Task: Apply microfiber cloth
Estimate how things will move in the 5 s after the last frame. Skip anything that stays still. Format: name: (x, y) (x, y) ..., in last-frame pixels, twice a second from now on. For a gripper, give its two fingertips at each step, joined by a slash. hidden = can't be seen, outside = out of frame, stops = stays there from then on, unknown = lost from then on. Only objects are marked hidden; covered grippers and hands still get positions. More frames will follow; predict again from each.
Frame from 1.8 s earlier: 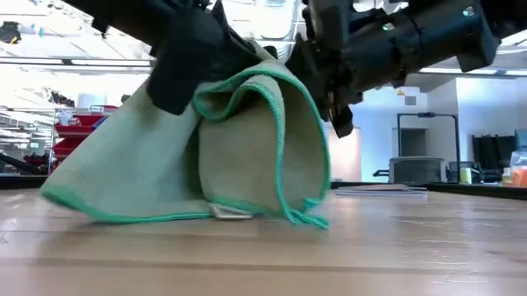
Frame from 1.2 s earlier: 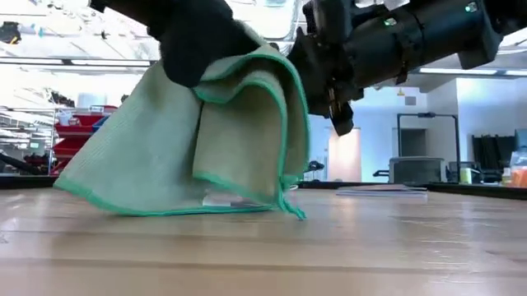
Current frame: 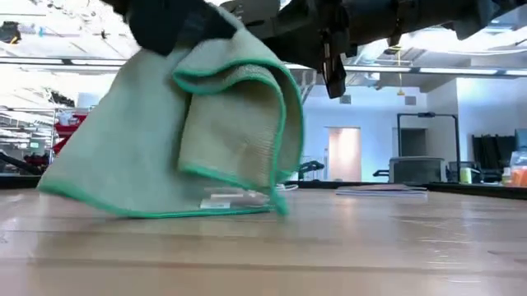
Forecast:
green microfiber cloth: (183, 127) (179, 97) (179, 116) (181, 121) (178, 119) (175, 118) (177, 116) (174, 119) (172, 124) (179, 131) (204, 150)
black smartphone: (249, 58) (245, 59) (240, 49) (234, 40) (230, 35) (229, 33) (230, 34) (233, 36) (232, 32) (235, 29) (261, 12)
left gripper: (236, 33)/(232, 26) (231, 0)/(227, 0) (231, 11)/(228, 6) (236, 12)/(234, 6) (243, 12)/(240, 6) (242, 12)/(239, 6) (236, 11)/(233, 4) (228, 13)/(225, 6) (234, 19)/(231, 12) (252, 24)/(248, 18) (293, 49)/(288, 43)
right gripper: (243, 52)/(247, 62) (245, 58)/(249, 67) (238, 45)/(242, 55) (231, 34)/(235, 43) (226, 27)/(231, 37) (226, 26)/(230, 36) (227, 27)/(232, 37) (231, 31)/(235, 41) (230, 25)/(234, 35) (232, 22)/(236, 32) outside

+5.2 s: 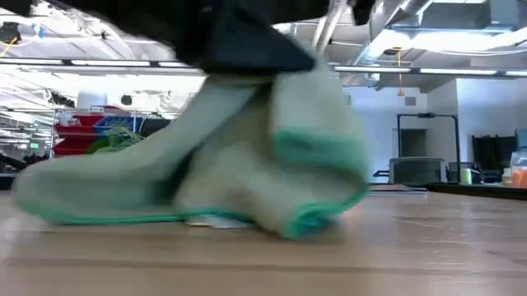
green microfiber cloth: (218, 160) (271, 164) (297, 144) (284, 167) (296, 176) (315, 188) (319, 191) (325, 193) (325, 192) (343, 193) (371, 191)
black smartphone: (276, 0) (333, 3) (345, 22) (315, 36) (279, 43) (265, 109) (272, 144) (251, 197) (249, 193) (255, 196) (250, 196)
left gripper: (315, 64)/(310, 59) (332, 89)/(326, 85) (299, 37)/(294, 18) (180, 128)/(180, 62) (180, 59)/(176, 51) (193, 41)/(191, 34) (170, 44)/(179, 30) (165, 45)/(175, 29) (179, 80)/(170, 41) (199, 162)/(192, 144) (203, 182)/(197, 173)
right gripper: outside outside (333, 15)/(341, 23) (310, 28)/(317, 34) (287, 29)/(289, 33) (277, 96)/(271, 98) (278, 155)/(272, 146) (257, 209)/(252, 183) (267, 151)/(276, 136) (275, 154)/(276, 163) (277, 147)/(275, 173)

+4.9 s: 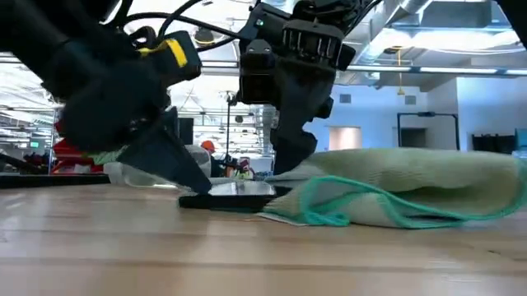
green microfiber cloth: (371, 191) (371, 194) (371, 193) (362, 194) (355, 195) (361, 195) (352, 174) (360, 182) (360, 191) (356, 193) (341, 188)
black smartphone: (251, 196) (243, 196) (251, 196) (251, 194) (239, 189) (263, 170) (297, 83) (331, 99) (318, 127) (307, 132) (305, 123)
left gripper: (207, 192)/(203, 183) (183, 145)/(177, 136) (221, 220)/(191, 183) (236, 215)/(208, 183) (241, 213)/(217, 186) (239, 212)/(223, 189) (230, 213)/(217, 193) (217, 189)/(205, 174) (218, 136)/(219, 124) (261, 123)/(259, 105) (269, 104)/(261, 94)
right gripper: (278, 150)/(277, 174) (270, 136)/(270, 165) (277, 150)/(282, 189) (270, 176)/(288, 191) (254, 165)/(272, 189) (263, 178)/(275, 182) (291, 97)/(300, 97) (317, 106)/(326, 109) (303, 135)/(315, 136) (290, 141)/(302, 141) (294, 130)/(310, 133)

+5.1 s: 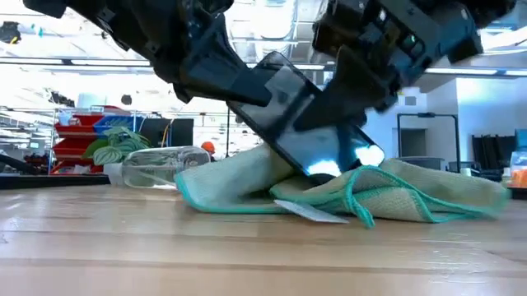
green microfiber cloth: (338, 187) (336, 189) (339, 186) (339, 186) (339, 186) (247, 173) (179, 163) (155, 175) (138, 183) (133, 185) (141, 183)
black smartphone: (305, 121) (304, 121) (311, 102) (345, 100) (367, 100) (354, 99) (339, 86) (338, 87) (334, 89) stops
left gripper: (270, 100)/(262, 92) (268, 100)/(260, 92) (267, 69)/(263, 62) (264, 126)/(265, 118) (257, 179)/(251, 160) (175, 117)/(178, 110) (133, 82)/(138, 76) (100, 82)/(101, 40) (59, 119)/(73, 58) (47, 189)/(81, 169) (106, 170)/(137, 154)
right gripper: (295, 127)/(311, 132) (310, 123)/(323, 111) (313, 111)/(323, 103) (345, 101)/(355, 98) (365, 95)/(374, 95) (353, 95)/(362, 95) (338, 80)/(346, 82) (337, 81)/(345, 83) (333, 84)/(342, 86) stops

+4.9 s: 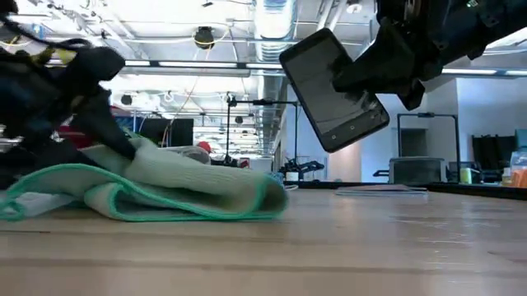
green microfiber cloth: (138, 183) (152, 184) (176, 152) (202, 111) (255, 75) (281, 94) (280, 116) (283, 119) (277, 80) (309, 73) (291, 99)
black smartphone: (333, 90) (333, 91) (316, 69) (293, 40) hidden (288, 4) (288, 3) (288, 0) hidden hidden (296, 8)
left gripper: (105, 171)/(134, 156) (110, 167)/(146, 144) (153, 106)/(180, 90) (205, 30)/(219, 26) outside (251, 0)/(259, 0) outside outside outside outside outside
right gripper: (333, 85)/(341, 86) (332, 86)/(341, 88) (311, 65)/(319, 72) (286, 39)/(292, 53) (278, 12)/(284, 24) (279, 6)/(284, 16) (277, 7)/(282, 17) (276, 3)/(281, 12) (278, 10)/(283, 20) (286, 9)/(291, 19) (287, 7)/(292, 17)

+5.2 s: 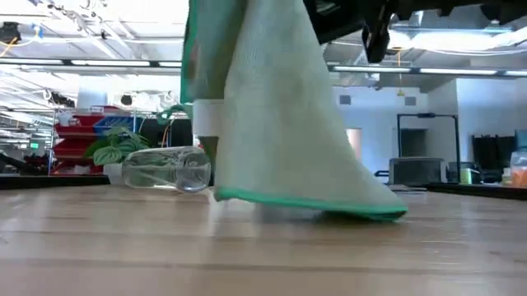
green microfiber cloth: (278, 111) (306, 111) (324, 109) (335, 112) (329, 110) (288, 90) (291, 90) (308, 112) (416, 140) (469, 169) (449, 164)
black smartphone: (296, 8) hidden hidden hidden hidden (310, 1) (315, 5) (321, 8) hidden (391, 12) (403, 0)
left gripper: outside outside outside outside (336, 7)/(346, 0) outside outside outside (397, 3)/(392, 0) (458, 100)/(451, 97) (387, 67)/(365, 90)
right gripper: (287, 7)/(291, 16) (292, 2)/(297, 10) (295, 0)/(300, 7) (296, 0)/(301, 5) (297, 0)/(302, 1) (299, 0)/(304, 5) (304, 1)/(309, 11) (317, 0)/(322, 7) outside outside outside

